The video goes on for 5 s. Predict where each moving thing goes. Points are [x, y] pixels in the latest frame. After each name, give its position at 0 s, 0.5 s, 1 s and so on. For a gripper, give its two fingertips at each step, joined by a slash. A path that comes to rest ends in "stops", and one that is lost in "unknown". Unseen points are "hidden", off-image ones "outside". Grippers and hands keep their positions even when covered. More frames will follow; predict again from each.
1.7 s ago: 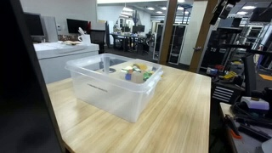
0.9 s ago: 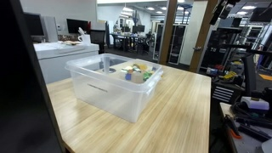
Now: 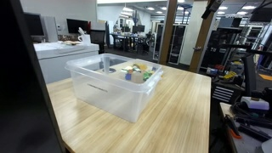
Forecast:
wooden block: [137, 77] [137, 77] [137, 77] [137, 77] [137, 77] [137, 77] [137, 77] [137, 77] [139, 74] [138, 51] [133, 63]
gripper: [204, 19]/[212, 12] [204, 18]/[212, 12] [192, 27]/[195, 24] [172, 48]/[168, 51] [161, 57]/[157, 62] [153, 62]/[148, 68] [146, 70]/[141, 76] [140, 74]/[135, 80] [140, 71]/[136, 76] [140, 48]/[135, 51] [137, 45]/[134, 47]

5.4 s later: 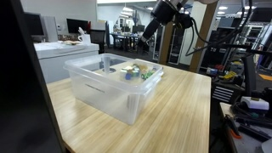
orange and white toy brick: [158, 78] [158, 78] [158, 78] [158, 78] [158, 78] [158, 78] [158, 78] [159, 66] [144, 47] [142, 64] [130, 96]
gripper: [140, 44]/[139, 46] [148, 36]/[144, 38] [160, 55]/[156, 59] [164, 68]/[160, 73] [165, 76]/[162, 83] [161, 74]/[158, 81] [158, 76]/[156, 80] [160, 66]/[158, 69] [144, 48]/[142, 50] [143, 51]/[142, 53] [146, 38]/[143, 39]

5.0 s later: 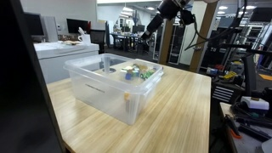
green toy car: [148, 76] [148, 76] [148, 76] [148, 75] [148, 75] [149, 75] [153, 74] [156, 72] [150, 45] [143, 75] [163, 78]
blue toy block: [156, 70] [156, 70] [156, 70] hidden hidden hidden hidden hidden [162, 69] stops
gripper: [146, 38]/[143, 39] [159, 54]/[152, 57] [160, 71]/[150, 74] [154, 68]/[142, 69] [155, 71]/[143, 73] [154, 75]/[143, 78] [150, 77]/[143, 79] [158, 71]/[151, 74] [152, 44]/[145, 44] [148, 45]/[143, 45] [150, 39]/[144, 39]

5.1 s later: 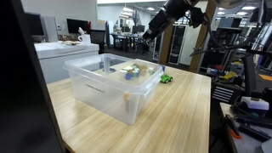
green toy car: [166, 79] [168, 78] [169, 77] [169, 77] [169, 77] [169, 77] [169, 78] [167, 74] [161, 61] [155, 48] [142, 56]
gripper: [151, 39]/[144, 38] [164, 54]/[158, 57] [171, 63]/[166, 69] [169, 64]/[169, 72] [164, 68]/[170, 77] [163, 70]/[172, 77] [168, 74]/[177, 81] [167, 77]/[175, 82] [166, 70]/[172, 75] [156, 49]/[162, 53] [139, 49]/[142, 54]

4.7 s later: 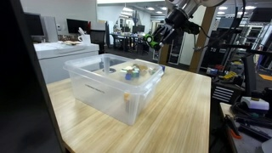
green toy car: [152, 42] [134, 68] [119, 91] [118, 93] stops
gripper: [150, 46]/[156, 50] [132, 52]/[133, 58] [127, 39]/[125, 45] [147, 41]/[142, 45] [154, 54]/[151, 60] [154, 57]/[156, 64] [160, 65]/[167, 73] [156, 71]/[166, 76] [151, 67]/[163, 71] [154, 70]/[165, 75] [158, 70]/[167, 76]

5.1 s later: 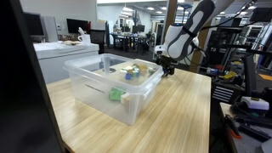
orange and green toy brick: [155, 72] [155, 72] [155, 72] [155, 72] [155, 70] [153, 59] [144, 46] [139, 59] [134, 83] [134, 86] [134, 86]
gripper: [158, 70]/[166, 77] [157, 71]/[161, 79] [157, 72]/[156, 79] [157, 70]/[152, 76] [154, 71]/[151, 73] [152, 57]/[149, 59] [142, 42]/[139, 43] [142, 47]/[140, 47] [144, 38]/[140, 38] [152, 36]/[145, 36] [164, 51]/[155, 52]

